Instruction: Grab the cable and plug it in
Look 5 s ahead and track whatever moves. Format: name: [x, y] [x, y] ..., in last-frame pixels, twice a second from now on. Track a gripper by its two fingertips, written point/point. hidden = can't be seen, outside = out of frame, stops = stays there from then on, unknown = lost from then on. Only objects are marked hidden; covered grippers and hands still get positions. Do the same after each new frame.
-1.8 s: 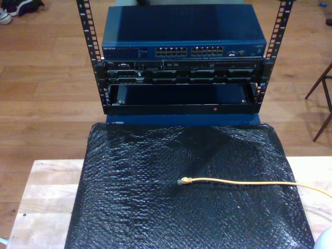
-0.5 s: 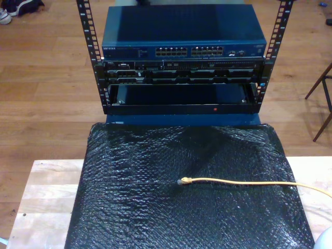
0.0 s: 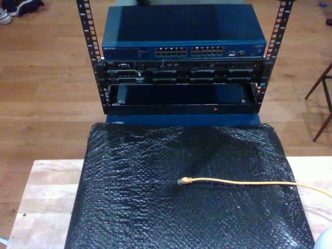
robot's left gripper: outside outside outside outside outside outside [36, 248]/outside [52, 240]/outside [61, 237]/outside [70, 232]/outside [77, 224]/outside
robot's right gripper: outside outside outside outside outside outside outside outside [313, 173]/[308, 142] [269, 178]/[264, 146] [237, 186]/[230, 156]

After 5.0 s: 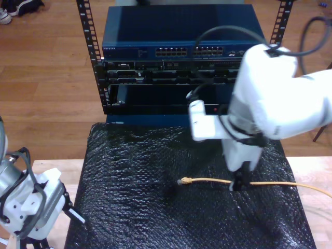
yellow ethernet cable: [254, 183] [254, 183] [254, 183] [254, 183] [254, 183] [254, 183] [254, 183] [254, 181] [255, 179] [255, 177] [262, 167]
robot's left gripper: [77, 224]/outside [84, 219]/outside [82, 218]/outside [83, 219]/outside [83, 219]/outside [83, 219]/outside [83, 219]/outside [83, 219]/outside [83, 219]/outside [82, 215]/[70, 247] [88, 191]/[76, 222]
robot's right gripper: [237, 186]/[230, 156] [213, 189]/[208, 161] [195, 183]/[193, 160] [196, 187]/[195, 168] [195, 186]/[195, 170] [198, 183]/[197, 170] [197, 182]/[196, 170] [196, 181]/[196, 173] [196, 178]/[196, 175] [195, 164]/[195, 161] [206, 143]/[206, 140]

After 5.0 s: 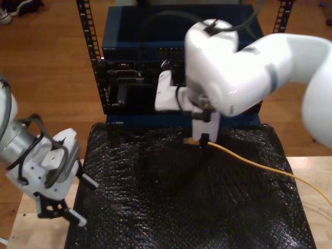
yellow ethernet cable: [262, 167] [269, 169] [272, 173] [269, 176] [265, 181] [264, 178] [263, 175] stops
robot's left gripper: [88, 191]/[76, 222] [134, 162]/[125, 193] [155, 136]/[151, 166] [170, 129]/[164, 159] [169, 130]/[164, 159] [170, 124]/[165, 153] [171, 127]/[168, 150] [171, 128]/[168, 146] [171, 130]/[169, 144] [174, 129]/[173, 137] [173, 128]/[172, 136]
robot's right gripper: [206, 143]/[206, 140] [223, 141]/[223, 138] [230, 142]/[230, 139] [221, 140]/[221, 137] [204, 151]/[204, 148] [195, 145]/[195, 142] [193, 140]/[193, 137] stops

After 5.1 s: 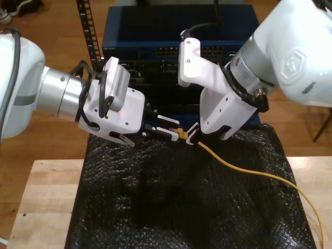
yellow ethernet cable: [262, 174] [262, 173] [262, 174] [262, 174] [259, 171] [252, 167] [247, 165] [243, 162] [240, 154] stops
robot's left gripper: [173, 128]/[172, 136] [173, 135]/[173, 142] [174, 136]/[173, 140] [173, 135]/[172, 139] [174, 132]/[173, 136] [161, 123]/[161, 126] [158, 128]/[157, 132] [151, 119]/[150, 122] [148, 113]/[146, 115] [142, 106]/[140, 108] [139, 105]/[136, 106]
robot's right gripper: [193, 140]/[193, 137] [194, 139]/[194, 137] [194, 140]/[194, 137] [197, 149]/[197, 120] [203, 138]/[197, 102] [207, 133]/[199, 91] [208, 132]/[198, 88] [187, 126]/[175, 77] [184, 119]/[171, 67] [173, 114]/[159, 61] [165, 115]/[151, 62]

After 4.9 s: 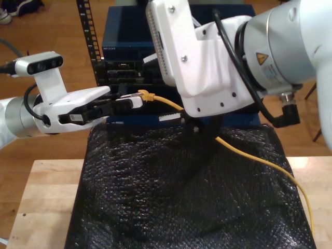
yellow ethernet cable: [239, 152] [239, 154] [239, 154] [238, 155] [238, 152] [239, 148] [240, 143] [240, 142] [240, 142] [241, 141] [246, 140]
robot's left gripper: [139, 104]/[136, 106] [136, 105]/[133, 106] [133, 103]/[129, 104] [131, 105]/[127, 107] [129, 105]/[125, 106] [129, 103]/[125, 105] [129, 103]/[125, 105] [129, 103]/[125, 105] [130, 104]/[125, 105] [133, 101]/[110, 109] [139, 94]/[112, 106]
robot's right gripper: [167, 114]/[153, 61] [160, 113]/[147, 65] [156, 106]/[145, 68] [150, 108]/[140, 73] [150, 103]/[141, 74] [147, 101]/[141, 78] [145, 95]/[142, 83] [145, 95]/[141, 83] [143, 95]/[140, 85] [142, 93]/[140, 87] [142, 84]/[140, 77]

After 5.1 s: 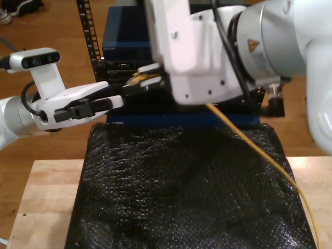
yellow ethernet cable: [247, 140] [271, 132] [292, 129] [298, 143] [298, 152] [297, 160] [297, 161] [296, 161] [295, 158] [290, 149] [286, 140]
robot's left gripper: [141, 92]/[116, 105] [138, 90]/[127, 104] [98, 129]/[94, 152] [53, 177]/[34, 211] outside outside outside outside outside stops
robot's right gripper: [149, 79]/[149, 72] [223, 88]/[224, 83] [267, 128]/[267, 124] [279, 150]/[280, 146] [279, 156]/[279, 152] [278, 163]/[278, 160] [278, 169]/[278, 166] [278, 168]/[278, 165] [277, 162]/[277, 158] [253, 138]/[254, 134] [249, 126]/[249, 122]

